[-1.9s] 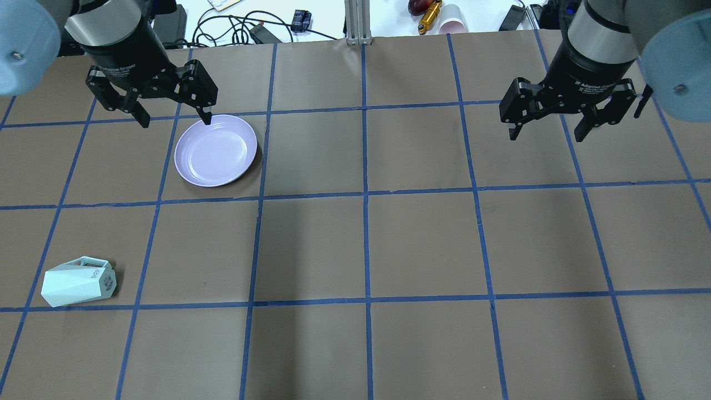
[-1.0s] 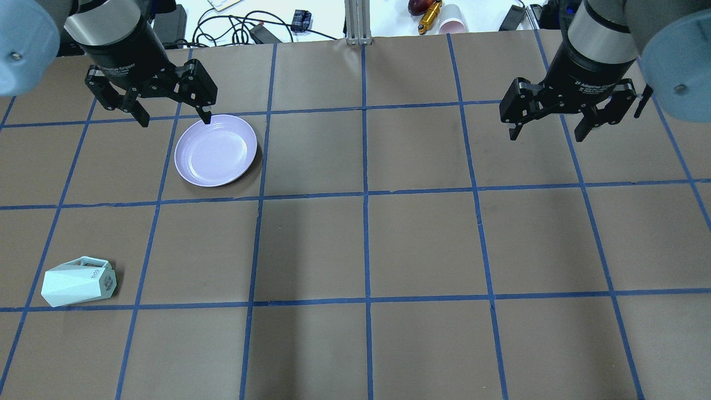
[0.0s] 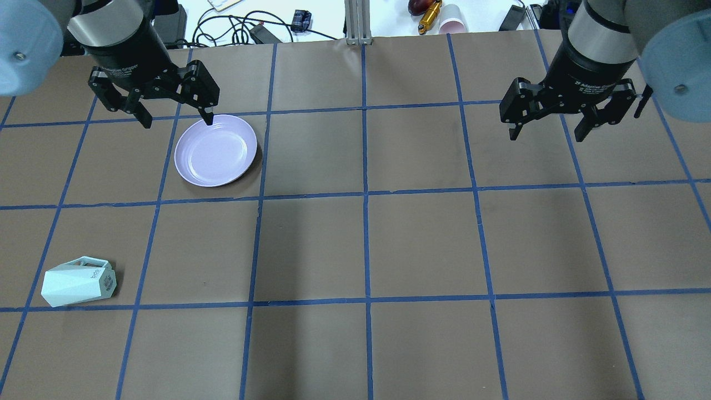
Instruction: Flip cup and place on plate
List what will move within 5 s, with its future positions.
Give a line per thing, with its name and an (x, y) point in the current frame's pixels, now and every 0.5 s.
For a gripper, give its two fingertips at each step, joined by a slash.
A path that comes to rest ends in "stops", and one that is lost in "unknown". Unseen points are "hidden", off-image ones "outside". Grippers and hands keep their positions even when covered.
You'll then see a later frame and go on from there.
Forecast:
robot's left gripper: (153, 124)/(209, 121) (134, 129)/(190, 123) (90, 131)/(145, 121) (31, 143)/(83, 128) outside/(18, 166) outside/(9, 207) outside/(20, 235) (27, 265)/(45, 249) (49, 276)/(64, 258) (67, 281)/(80, 262) (79, 277)/(89, 259)

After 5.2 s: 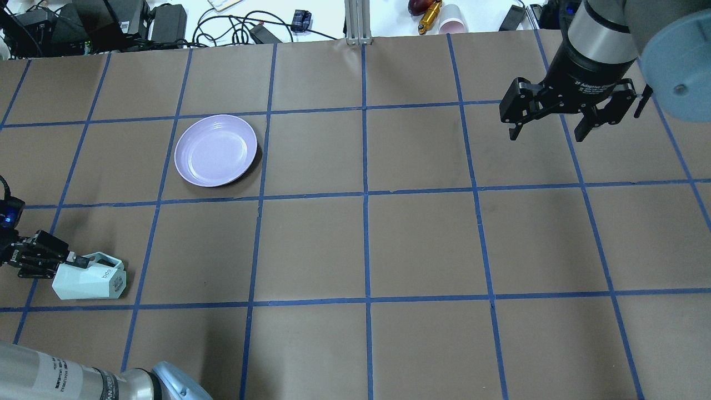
mint green faceted cup: (89, 278) (61, 260) (37, 238) (21, 200) (33, 151) (81, 124) (123, 122) (152, 125) (181, 129) (197, 132) (203, 140)
robot's left gripper: (83, 273)/(89, 263) (67, 257)/(69, 253) (36, 231)/(38, 228) (16, 193)/(20, 191) (39, 142)/(44, 141) (95, 112)/(100, 111) (136, 112)/(142, 112) (166, 120)/(171, 119) (193, 121)/(197, 120) (210, 125)/(214, 124) (213, 134)/(218, 133)

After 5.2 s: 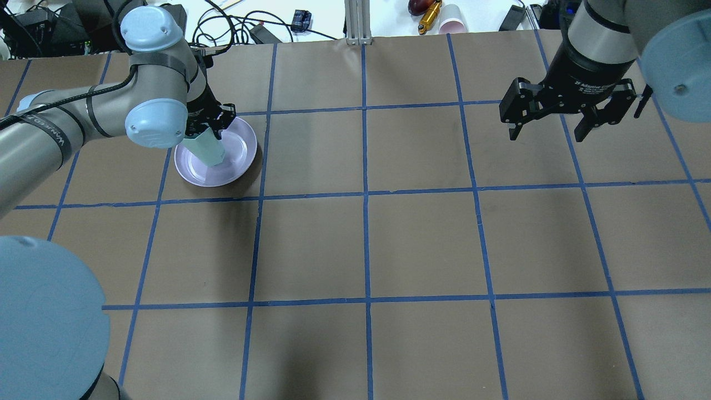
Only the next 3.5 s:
robot's left gripper: (215, 136)/(219, 135) (215, 135)/(223, 133) (197, 128)/(234, 122) (178, 111)/(222, 105) (157, 112)/(206, 104) (162, 117)/(212, 108) (162, 122)/(213, 112) (157, 130)/(209, 121)

